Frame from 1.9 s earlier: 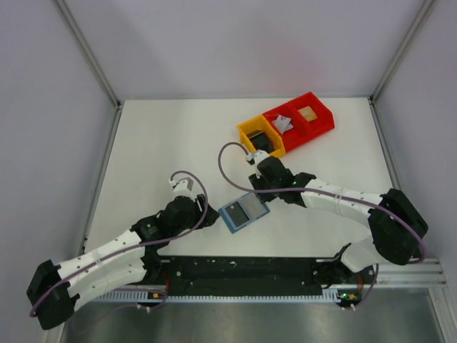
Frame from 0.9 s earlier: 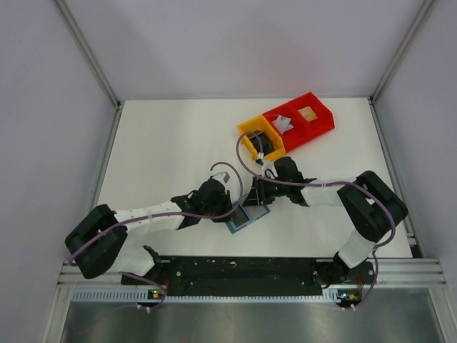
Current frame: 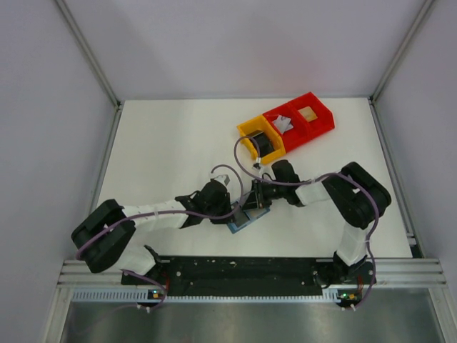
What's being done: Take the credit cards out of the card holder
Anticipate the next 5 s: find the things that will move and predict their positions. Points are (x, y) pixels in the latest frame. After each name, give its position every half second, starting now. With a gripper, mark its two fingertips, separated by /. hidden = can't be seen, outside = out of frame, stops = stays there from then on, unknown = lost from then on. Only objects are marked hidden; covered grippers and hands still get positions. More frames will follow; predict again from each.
robot's left gripper: (236, 220)/(236, 220) (234, 221)/(234, 221) (231, 217)/(231, 217) (225, 214)/(225, 214) (226, 216)/(226, 216) (227, 216)/(227, 216) (227, 216)/(227, 216) (227, 216)/(227, 216) (227, 216)/(227, 216) (227, 216)/(227, 216) (233, 207)/(233, 207)

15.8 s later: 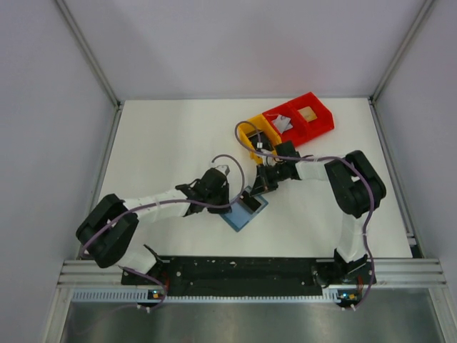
black credit card: (250, 202) (254, 194) (258, 187) (255, 191) (247, 203) (244, 200) (238, 191) (238, 185) (239, 179) (242, 173) (245, 167)
robot's left gripper: (231, 211)/(231, 211) (238, 206)/(238, 206) (237, 209)/(237, 209) (219, 187)/(235, 191) (228, 180)/(236, 190) (242, 200)/(242, 200) (233, 187)/(233, 187) (226, 175)/(226, 175) (230, 175)/(230, 175) (230, 171)/(230, 171) (233, 166)/(233, 166)
robot's right gripper: (250, 195)/(250, 195) (248, 197)/(248, 197) (255, 192)/(255, 192) (253, 181)/(253, 181) (245, 198)/(245, 198) (244, 203)/(244, 203) (250, 187)/(253, 181) (239, 196)/(245, 183) (237, 190)/(242, 179) (240, 183)/(254, 172) (254, 170)/(262, 168)

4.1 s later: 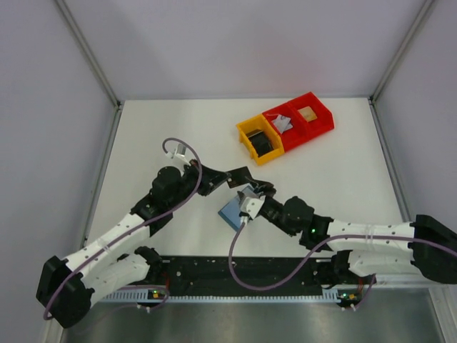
black credit card: (239, 177) (243, 171) (246, 166) (255, 159) (263, 152) (271, 127) (264, 136) (261, 143) stops
robot's left gripper: (229, 174)/(229, 174) (232, 171)/(232, 171) (235, 167)/(235, 167) (239, 168)/(239, 168) (230, 171)/(228, 164) (203, 178)/(216, 174) (197, 192)/(214, 189) (199, 196)/(215, 193) (206, 202)/(221, 199) (212, 211)/(228, 209) (224, 209)/(240, 207)
robot's right gripper: (238, 190)/(244, 178) (244, 182)/(257, 175) (254, 169)/(260, 168) (253, 168)/(253, 168) (267, 154)/(267, 154) (273, 126)/(273, 126) (263, 133)/(263, 133) (260, 142)/(265, 144) (270, 144)/(283, 146) (263, 170)/(281, 166) (258, 188)/(277, 183)

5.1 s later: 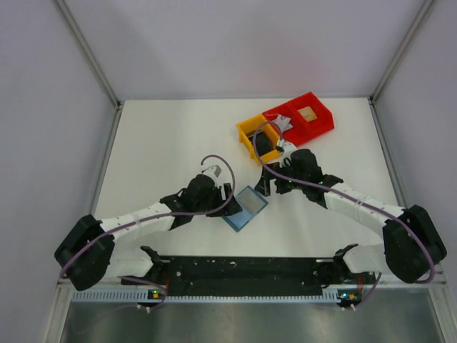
gold credit card: (251, 201) (251, 201) (251, 201) (251, 201) (250, 201) (247, 200) (244, 201) (240, 209) (239, 212) (242, 211) (243, 211)
robot's left gripper: (227, 211)/(242, 209) (230, 216)/(239, 216) (228, 221)/(234, 221) (227, 221)/(233, 221) (227, 221)/(232, 221) (227, 221)/(232, 221) (225, 220)/(231, 220) (219, 216)/(224, 216) (231, 210)/(233, 210) (233, 215)/(233, 215) (234, 216)/(234, 216)
robot's right gripper: (255, 188)/(274, 183) (249, 194)/(267, 189) (249, 194)/(263, 190) (248, 199)/(259, 196) (254, 201)/(256, 200) (248, 198)/(252, 196) (240, 206)/(244, 204) (241, 206)/(246, 203) (242, 199)/(246, 198) (240, 203)/(244, 203) (241, 205)/(241, 205)

